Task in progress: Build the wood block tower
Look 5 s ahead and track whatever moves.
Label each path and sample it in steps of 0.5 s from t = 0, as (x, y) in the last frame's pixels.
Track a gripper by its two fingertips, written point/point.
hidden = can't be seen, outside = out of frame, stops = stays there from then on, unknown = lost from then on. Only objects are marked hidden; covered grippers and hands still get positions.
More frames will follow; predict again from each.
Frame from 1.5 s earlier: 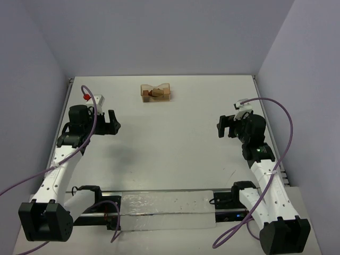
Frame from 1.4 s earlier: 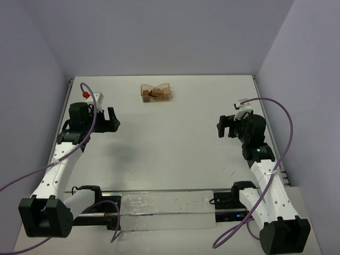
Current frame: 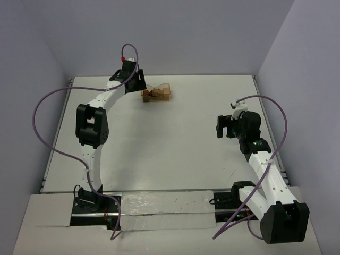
translucent amber plastic bin: (156, 92) (155, 93) (154, 93) (153, 95) (144, 104) (134, 111) (127, 116) (127, 118) (129, 117) (137, 115) (141, 114)
long thick wood block: (158, 92) (157, 93) (157, 93) (155, 95) (145, 107) (134, 113) hidden hidden hidden hidden hidden
flat brown rectangular block: hidden hidden hidden hidden hidden (140, 113) hidden hidden hidden (139, 123) (141, 122)
dark brown arch block: (152, 94) (151, 94) (151, 94) (149, 96) (143, 103) hidden hidden hidden hidden hidden hidden
red-brown triangular block: (150, 93) (150, 93) (149, 93) (147, 95) (138, 105) (132, 108) hidden hidden hidden hidden hidden
small red-brown cube: (146, 93) (145, 93) (145, 93) (143, 95) (134, 102) hidden hidden hidden hidden hidden hidden
small dark brown cube: (146, 99) (145, 99) (145, 99) (143, 101) (133, 108) hidden hidden hidden hidden hidden hidden
robot's left gripper: (132, 90)/(144, 88) (135, 95)/(145, 93) (139, 95)/(141, 94) (139, 95)/(139, 95) (129, 102)/(129, 102) (115, 104)/(115, 104) (114, 108)/(114, 108) (123, 109)/(123, 109) (128, 110)/(128, 110) (137, 109)/(137, 109) (144, 107)/(144, 107)
robot's right gripper: (217, 127)/(234, 124) (217, 127)/(234, 123) (217, 126)/(234, 123) (217, 126)/(234, 123) (217, 126)/(235, 122) (217, 126)/(235, 122) (217, 126)/(235, 122) (217, 125)/(235, 122) (218, 124)/(236, 121) (220, 123)/(239, 120) (223, 123)/(241, 120)

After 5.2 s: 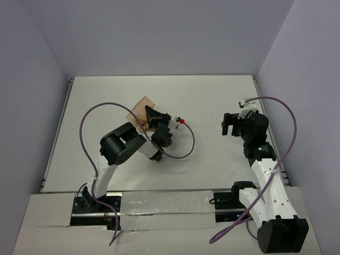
translucent amber plastic bin: (141, 113) (141, 113) (131, 106) (118, 87) (130, 69) (151, 82) (152, 85) (153, 84) (152, 85) stops
robot's left gripper: (146, 107)/(146, 107) (147, 106)/(147, 106) (134, 101)/(134, 101) (110, 78)/(110, 78) (121, 64)/(121, 64) (137, 81)/(137, 81) (138, 85)/(138, 85) (139, 84)/(139, 84) (137, 84)/(139, 84) (134, 84)/(145, 83) (131, 69)/(146, 71)

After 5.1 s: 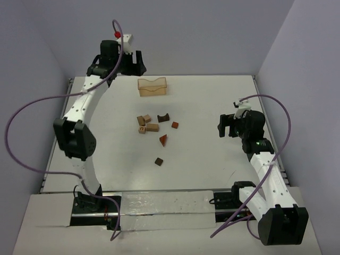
long thick wood block: (152, 127) (152, 127) (152, 127) (152, 127) (152, 127) (152, 126) (143, 114) (136, 108) hidden hidden (161, 123)
plain light wood cube: (147, 118) (147, 118) hidden hidden hidden hidden (143, 113) (143, 112) (148, 116) (159, 127) (168, 137)
flat brown rectangular block: (141, 121) (141, 121) (141, 121) (141, 121) (141, 121) (141, 121) (140, 120) (140, 120) (144, 124) (152, 135) (158, 146)
robot's left gripper: (131, 68)/(146, 70) (138, 100)/(148, 108) (153, 113)/(157, 123) (154, 120)/(157, 128) (153, 121)/(156, 129) (152, 123)/(154, 127) (147, 119)/(149, 123) (133, 101)/(137, 104) (137, 109)/(140, 112) (155, 128)/(157, 133) (160, 119)/(162, 124)
robot's right gripper: (219, 126)/(236, 123) (215, 129)/(232, 124) (214, 131)/(230, 125) stops

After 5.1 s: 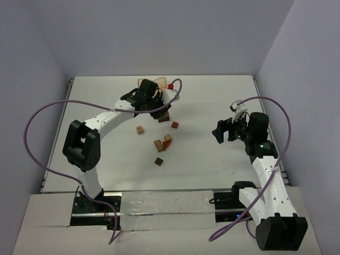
long thick wood block: (163, 115) (164, 122) (164, 129) hidden (166, 142) (160, 129) (159, 132) stops
plain light wood cube: (168, 138) (168, 139) (168, 140) (172, 149) (175, 156) stops
dark brown arch block: (163, 118) (164, 125) (166, 132) (169, 145) (169, 151) stops
red-brown triangular block: (166, 145) (166, 145) (167, 146) (168, 156) (168, 159) stops
robot's left gripper: (162, 111)/(164, 115) (160, 104)/(163, 108) (160, 114)/(162, 118) (166, 137)/(168, 141) (167, 136)/(168, 140) (160, 124)/(161, 128) (160, 128)/(160, 132) (161, 130)/(161, 134) (160, 129)/(160, 138) (149, 106)/(152, 119) (135, 123)/(139, 132)

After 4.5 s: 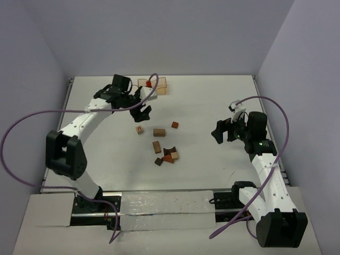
wood cube with letter marking: (140, 130) (139, 129) (139, 128) (140, 124) (147, 126) (154, 129) stops
robot's left gripper: (146, 107)/(150, 119) (135, 123)/(140, 132) (137, 125)/(140, 130) (137, 126)/(139, 129) (146, 121)/(147, 125) (154, 127)/(154, 131) stops

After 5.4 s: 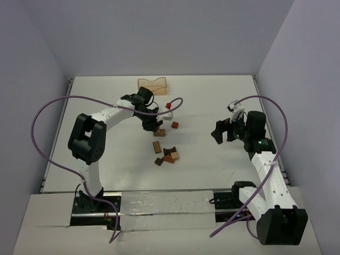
robot's left gripper: (156, 127)/(156, 132) (156, 127)/(156, 132) (156, 123)/(156, 134) (139, 107)/(142, 120) (137, 122)/(141, 133) (137, 124)/(141, 136) (138, 125)/(141, 137) (137, 125)/(140, 137) (137, 124)/(141, 137) (138, 123)/(141, 135) (135, 117)/(140, 130)
robot's right gripper: (211, 133)/(226, 126) (211, 133)/(227, 126) (211, 133)/(226, 126) (192, 145)/(198, 134) (177, 156)/(176, 149) (172, 161)/(170, 153) (172, 163)/(169, 153) (174, 164)/(171, 153) (175, 162)/(172, 154) (175, 158)/(174, 152) (170, 137)/(170, 130)

